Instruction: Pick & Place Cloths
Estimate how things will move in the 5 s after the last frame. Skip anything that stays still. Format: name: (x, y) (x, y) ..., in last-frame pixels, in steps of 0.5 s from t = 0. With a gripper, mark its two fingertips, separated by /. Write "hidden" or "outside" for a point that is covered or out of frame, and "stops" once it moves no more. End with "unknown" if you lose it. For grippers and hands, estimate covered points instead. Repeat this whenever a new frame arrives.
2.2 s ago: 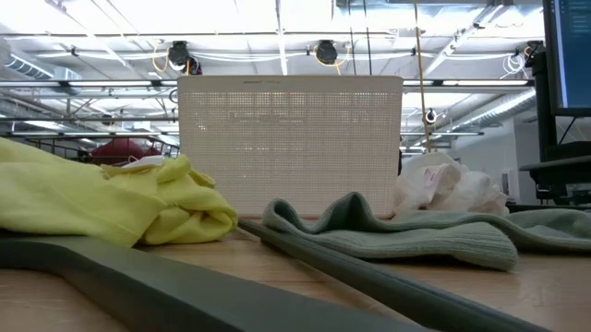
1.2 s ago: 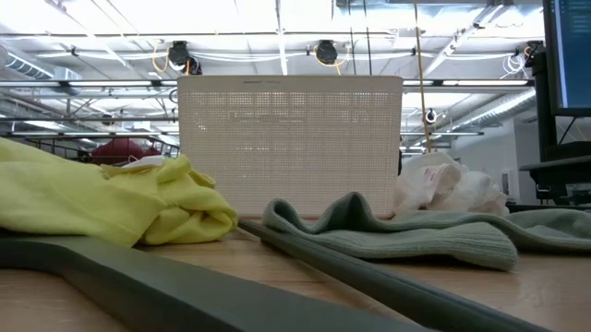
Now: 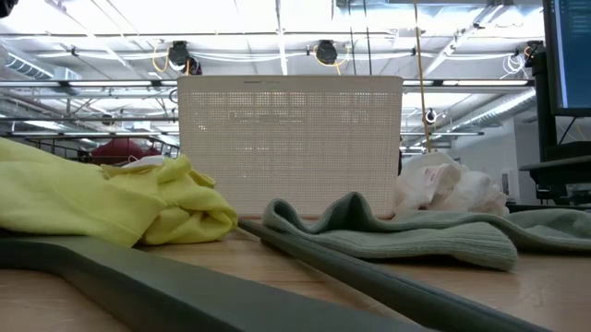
robot's right gripper: outside outside outside outside/(556, 63) outside/(576, 165) outside/(552, 170) outside/(576, 193) outside/(576, 268) outside (569, 118)/(568, 118) outside

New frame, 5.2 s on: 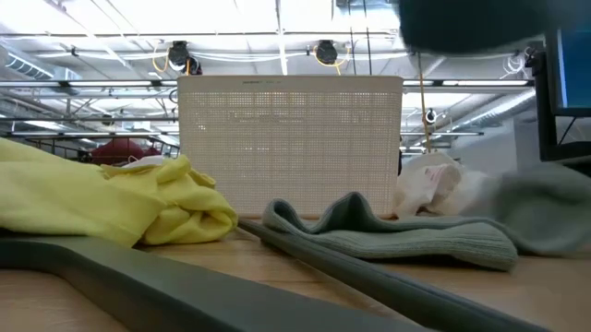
sage green ribbed sock: (440, 224) (430, 233) stops
dark teal sock: (480, 18) (427, 2) (270, 1) (267, 10) (273, 10) (298, 20) (290, 20) (281, 19) (269, 18) (240, 15) hidden

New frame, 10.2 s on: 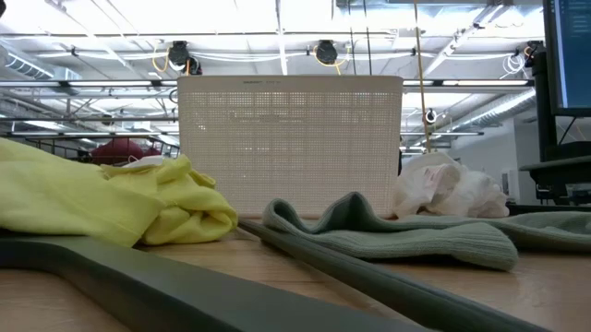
sage green ribbed sock: (430, 233) (430, 233) (430, 233) (430, 233) (430, 233) (430, 233) (430, 233) (428, 230) (425, 226) (404, 143) (344, 46)
robot's right gripper: outside (354, 20)/(346, 22) (381, 106)/(370, 107) (406, 135)/(389, 138) (420, 129)/(390, 136) (417, 170)/(381, 174) (405, 246)/(375, 235) (404, 285)/(386, 274) (385, 252)/(385, 252) (355, 69)/(355, 69) outside

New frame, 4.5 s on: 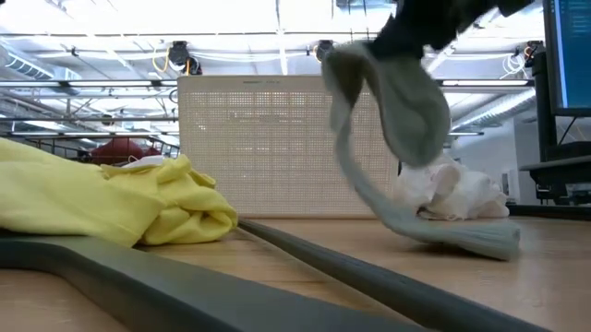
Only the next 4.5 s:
sage green ribbed sock: (404, 143) (344, 46) hidden hidden hidden hidden (332, 7) (341, 5) (347, 3) hidden
robot's right gripper: (355, 69)/(355, 69) outside outside outside outside outside outside outside outside outside

